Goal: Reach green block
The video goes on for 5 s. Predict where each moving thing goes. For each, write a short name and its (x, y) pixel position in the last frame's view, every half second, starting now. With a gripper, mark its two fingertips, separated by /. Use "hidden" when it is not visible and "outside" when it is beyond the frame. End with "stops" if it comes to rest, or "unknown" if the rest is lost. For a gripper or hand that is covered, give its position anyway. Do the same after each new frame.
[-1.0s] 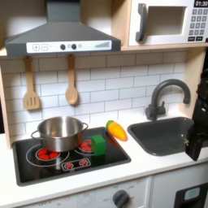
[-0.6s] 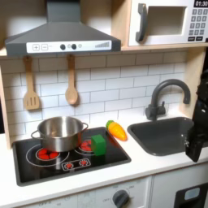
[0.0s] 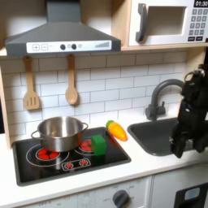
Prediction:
gripper: (177, 153)/(194, 148) (163, 149)/(180, 145) (147, 145)/(164, 141) (133, 141)/(149, 137) (124, 138)/(140, 135) (113, 135)/(129, 132) (105, 134)/(121, 131) (99, 134)/(115, 131) (95, 136)/(111, 133) (93, 138)/(108, 135) (90, 142)/(106, 139)

